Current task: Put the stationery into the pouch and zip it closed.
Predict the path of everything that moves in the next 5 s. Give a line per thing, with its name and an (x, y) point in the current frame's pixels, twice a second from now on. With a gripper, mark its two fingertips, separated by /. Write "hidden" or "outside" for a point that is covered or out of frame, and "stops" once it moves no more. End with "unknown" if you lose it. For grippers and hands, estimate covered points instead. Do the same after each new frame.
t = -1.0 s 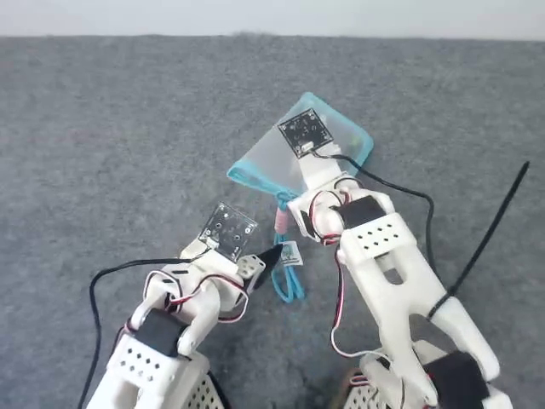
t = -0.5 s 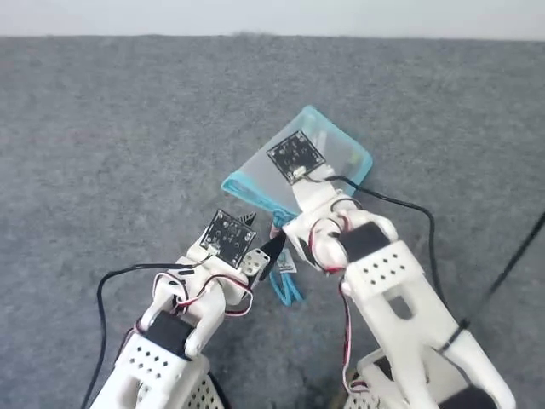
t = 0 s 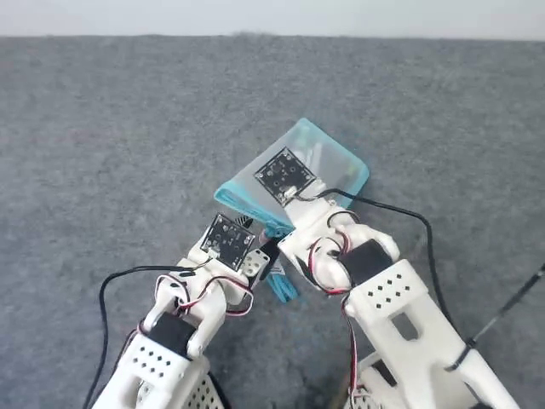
blue mesh zipper pouch: (297, 181) (299, 182) (301, 181) (317, 176) (325, 173) (338, 170) (336, 171) (333, 172) (328, 175) stops
left gripper: (254, 216)/(279, 233) (250, 219)/(264, 228) (218, 206)/(230, 212) (206, 201)/(217, 209) (211, 200)/(227, 210) (222, 203)/(256, 220) (236, 219)/(274, 240) (232, 220)/(269, 236) (215, 200)/(254, 212) (205, 187)/(249, 198) (204, 186)/(247, 197)
right gripper: (295, 203)/(302, 198) (298, 206)/(306, 201) (301, 210)/(308, 204) (328, 206)/(336, 202) (344, 203)/(352, 199) (354, 203)/(363, 200) (349, 205)/(358, 202) (347, 207)/(356, 204) (349, 220)/(366, 215) (350, 231)/(374, 225) (368, 238)/(393, 234)

